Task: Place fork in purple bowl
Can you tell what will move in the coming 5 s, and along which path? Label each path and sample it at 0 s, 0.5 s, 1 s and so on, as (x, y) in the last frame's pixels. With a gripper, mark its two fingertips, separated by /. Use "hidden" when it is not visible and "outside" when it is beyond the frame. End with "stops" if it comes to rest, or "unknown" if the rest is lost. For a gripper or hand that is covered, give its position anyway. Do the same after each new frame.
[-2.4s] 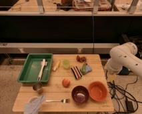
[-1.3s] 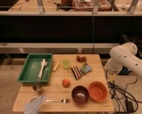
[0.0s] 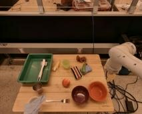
robot's right gripper: (109, 81)/(105, 68) (98, 72)/(94, 61) (81, 67)/(77, 57) (70, 73)/(66, 62) (70, 73)/(66, 63) (66, 84)/(62, 72) (64, 91)/(60, 79) (64, 97)/(59, 84) (62, 106)/(56, 94) (59, 108)/(53, 97) (60, 109)/(53, 97)

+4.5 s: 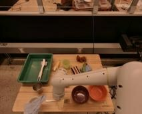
silver fork: (58, 101) (58, 101) (58, 101) (58, 101) (58, 101) (59, 102) (59, 103) (59, 100) (56, 91) (63, 84) (77, 81)
robot's right gripper: (59, 108)/(53, 97) (60, 109)/(53, 97) (60, 109)/(53, 97) (60, 107)/(54, 97) (59, 106)/(55, 97) (59, 103)/(57, 100) (59, 103)/(57, 100) (58, 102)/(57, 98) (55, 94)/(53, 90) (62, 84)/(61, 80) (77, 82)/(75, 79)

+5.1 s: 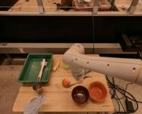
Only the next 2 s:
silver fork: (81, 81) (90, 88) (90, 92) (86, 92) (84, 92)
robot's right gripper: (80, 83)/(78, 79) (90, 90)/(88, 86) (93, 97)/(88, 86) (87, 99)/(81, 86) (84, 97)/(78, 84)

